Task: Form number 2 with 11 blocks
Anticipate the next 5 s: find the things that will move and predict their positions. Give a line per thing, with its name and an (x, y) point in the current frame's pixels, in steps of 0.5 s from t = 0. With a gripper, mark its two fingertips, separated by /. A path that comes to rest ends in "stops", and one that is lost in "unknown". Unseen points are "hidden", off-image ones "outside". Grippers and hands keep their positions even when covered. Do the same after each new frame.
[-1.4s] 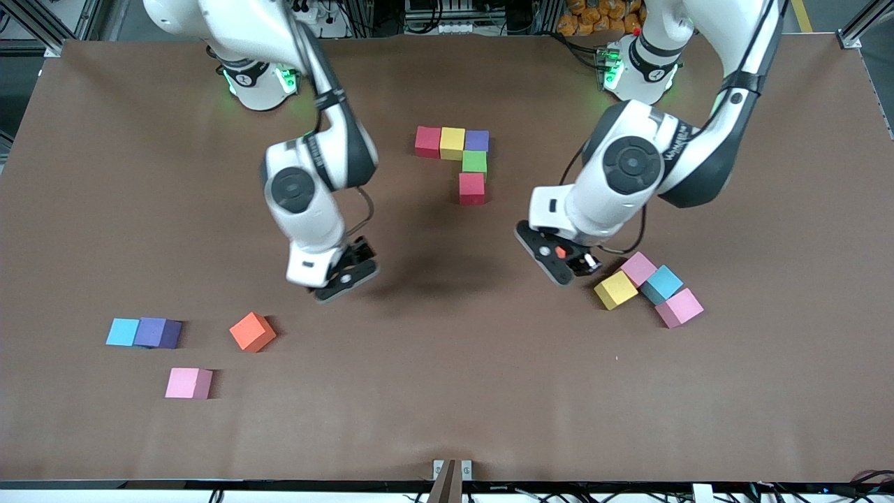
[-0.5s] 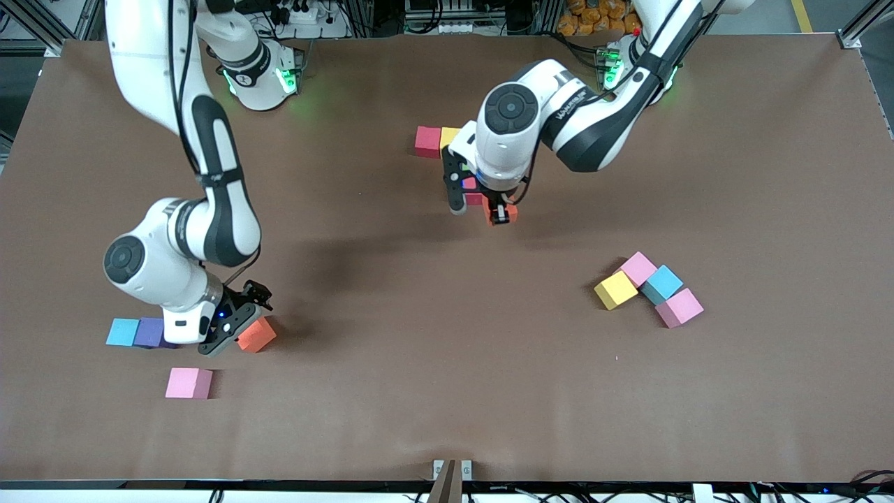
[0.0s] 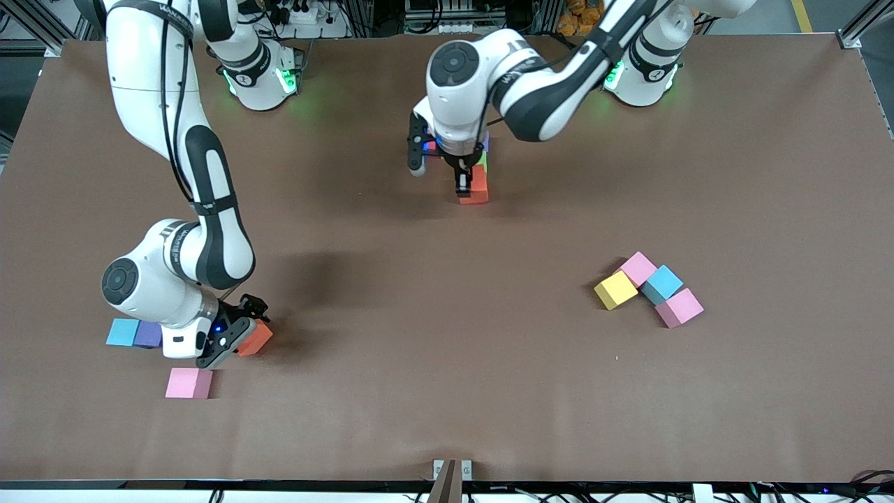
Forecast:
orange cube: (474, 187) (463, 188) (452, 188) (442, 189) (440, 188) (438, 187) (440, 186) stops
orange cube: (253, 337) (253, 335) (253, 334) (253, 333) (247, 336) (241, 339) (245, 338) (255, 335) (267, 332) (278, 330) (278, 330)
robot's left gripper: (464, 172)/(465, 193) (447, 177)/(447, 196) (432, 176)/(433, 195) (434, 177)/(433, 195) (433, 177)/(431, 195) (432, 176)/(428, 192) (435, 174)/(431, 191) (440, 175)/(436, 191) stops
robot's right gripper: (236, 349)/(265, 321) (232, 354)/(261, 326) (242, 345)/(268, 316) (247, 353)/(268, 319) (234, 359)/(254, 324) (223, 357)/(243, 325) (233, 349)/(245, 327) (248, 344)/(259, 323) (267, 341)/(278, 319) stops

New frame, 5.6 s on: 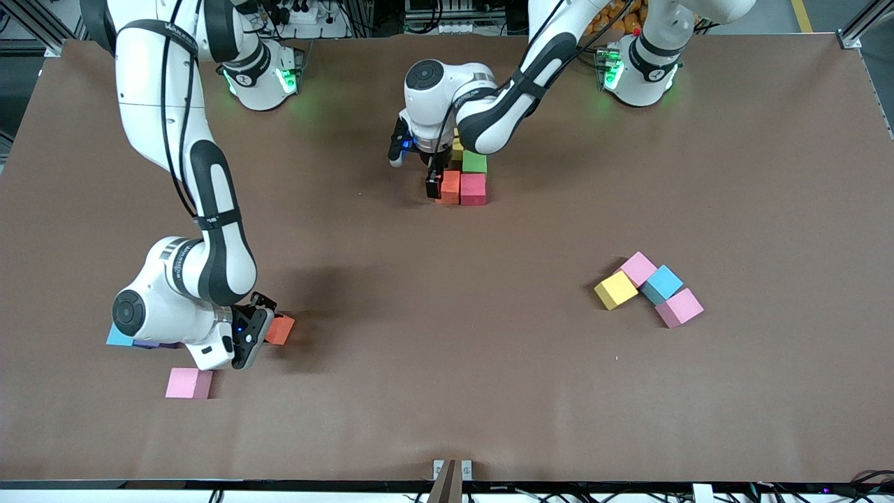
orange cube: (278, 330) (288, 316) (304, 297) (334, 266) (368, 240) (390, 223) (402, 209) (414, 195) (422, 189) stops
robot's left gripper: (442, 167)/(437, 196) (430, 157)/(428, 186) (455, 161)/(466, 194) (542, 178)/(578, 206) (637, 201)/(683, 213) (650, 228)/(691, 250) (632, 236)/(663, 265) (610, 246)/(634, 278) (614, 251)/(635, 284) (613, 259)/(635, 291) (617, 266)/(639, 298)
robot's right gripper: (269, 338)/(279, 317) (277, 328)/(285, 306) (295, 309)/(302, 287) (330, 273)/(337, 250) (358, 249)/(364, 227) (399, 223)/(403, 203) (413, 209)/(417, 189) (416, 202)/(419, 182) (423, 196)/(427, 177) (424, 195)/(428, 177) (422, 199)/(429, 168)

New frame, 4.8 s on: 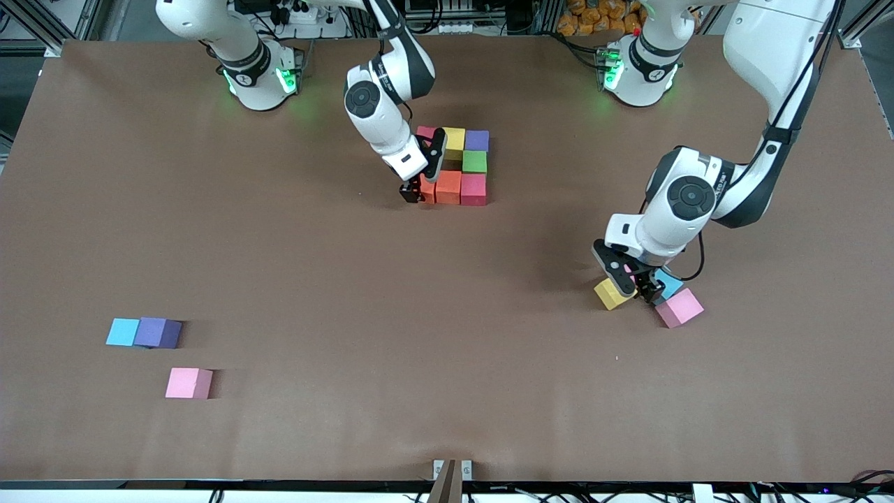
yellow cube: (615, 291) (615, 291) (613, 290) (612, 289) (602, 288) (578, 292) (527, 278) hidden hidden (438, 223) (430, 222)
robot's left gripper: (615, 264)/(638, 296) (615, 267)/(638, 299) (611, 268)/(634, 299) (606, 269)/(631, 297) (602, 276)/(619, 294) (575, 282)/(595, 299) (512, 260)/(535, 272) (473, 242)/(496, 249) (439, 229)/(463, 232) (424, 223)/(447, 226) (416, 221)/(438, 224)
robot's right gripper: (422, 198)/(429, 170) (425, 196)/(432, 165) (407, 203)/(418, 170) (325, 265)/(341, 229) (226, 306)/(245, 269) (156, 322)/(176, 286) (129, 346)/(149, 310) (134, 351)/(152, 315) (148, 350)/(165, 314) (156, 351)/(169, 321) (165, 345)/(173, 320)

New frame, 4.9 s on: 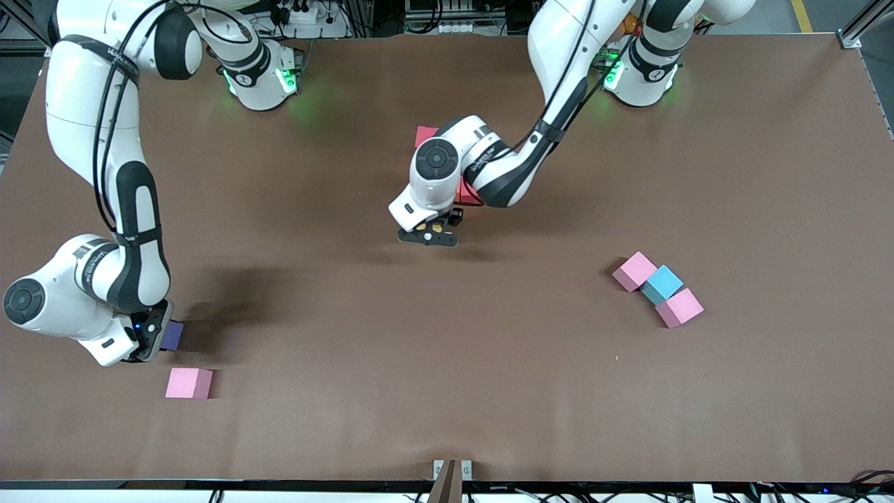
purple cube: (162, 335) (187, 322) (213, 314) (235, 310) (250, 307) (267, 301) (300, 292) (337, 283) (372, 278) (403, 266) (416, 251)
robot's left gripper: (417, 222)/(439, 225) (412, 217)/(434, 219) (410, 211)/(432, 214) (410, 211)/(432, 213) (406, 211)/(440, 216) (393, 213)/(430, 214) (464, 236)/(506, 229) (571, 262)/(614, 255) (634, 270)/(674, 255) (643, 273)/(671, 247) (640, 274)/(665, 248)
robot's right gripper: (163, 347)/(171, 322) (182, 333)/(187, 308) (217, 327)/(223, 301) (239, 320)/(246, 296) (249, 315)/(258, 292) (259, 309)/(269, 287) (299, 296)/(315, 276) (331, 291)/(350, 275) (362, 284)/(383, 270) (402, 274)/(425, 265) (407, 260)/(429, 255)

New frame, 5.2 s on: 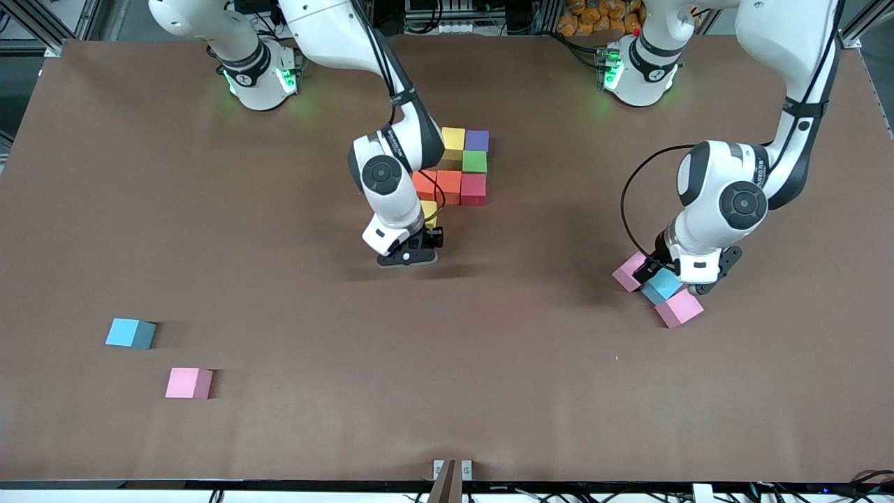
pink cube: (634, 271) (634, 271) (633, 271) (632, 271) (605, 268) (578, 265) (559, 262) (553, 261) (543, 258) (529, 255) (498, 252)
robot's left gripper: (639, 275)/(663, 249) (633, 277)/(655, 250) (630, 281)/(651, 255) (625, 282)/(642, 261) (621, 283)/(635, 265) (584, 280)/(599, 262) (547, 269)/(561, 248) (545, 267)/(559, 247) (544, 268)/(558, 248) (527, 268)/(535, 244) (496, 264)/(500, 238)
robot's right gripper: (409, 253)/(431, 251) (410, 248)/(432, 247) (409, 246)/(431, 244) (407, 243)/(429, 242) (406, 240)/(428, 240) (390, 234)/(424, 236) (392, 232)/(425, 238) (399, 230)/(432, 237) (383, 242)/(417, 248) (337, 266)/(374, 268) (286, 291)/(324, 280)

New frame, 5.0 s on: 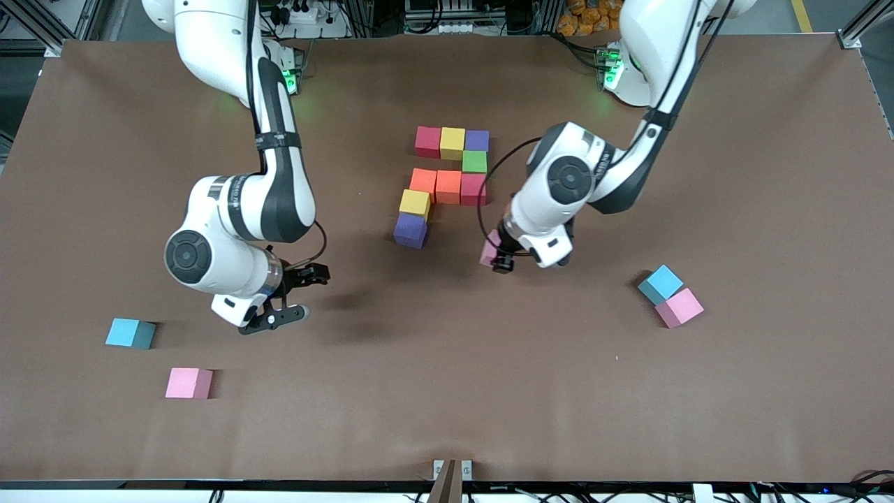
pink cube: (496, 251) (459, 247) (449, 242) (447, 239) (444, 236) (443, 236) (440, 236) stops
light blue cube: (130, 333) (130, 333) hidden (130, 333) (130, 333) (132, 333) (134, 333) (136, 334) (138, 333) (143, 333) (173, 338)
robot's left gripper: (493, 263)/(497, 238) (455, 259)/(458, 234) (446, 251)/(449, 227) (446, 248)/(447, 224) (443, 245)/(442, 221) (440, 248)/(440, 224) (438, 246)/(437, 223) (436, 245)/(436, 221) (435, 246)/(436, 223) (433, 249)/(436, 220) (434, 261)/(439, 226)
robot's right gripper: (284, 292)/(322, 281) (241, 315)/(276, 292) (185, 341)/(215, 309) (108, 344)/(132, 306) (94, 359)/(113, 321) (107, 359)/(124, 321) (122, 346)/(136, 309) (122, 347)/(136, 310) (125, 345)/(139, 308) (137, 344)/(142, 321) (177, 350)/(179, 325)

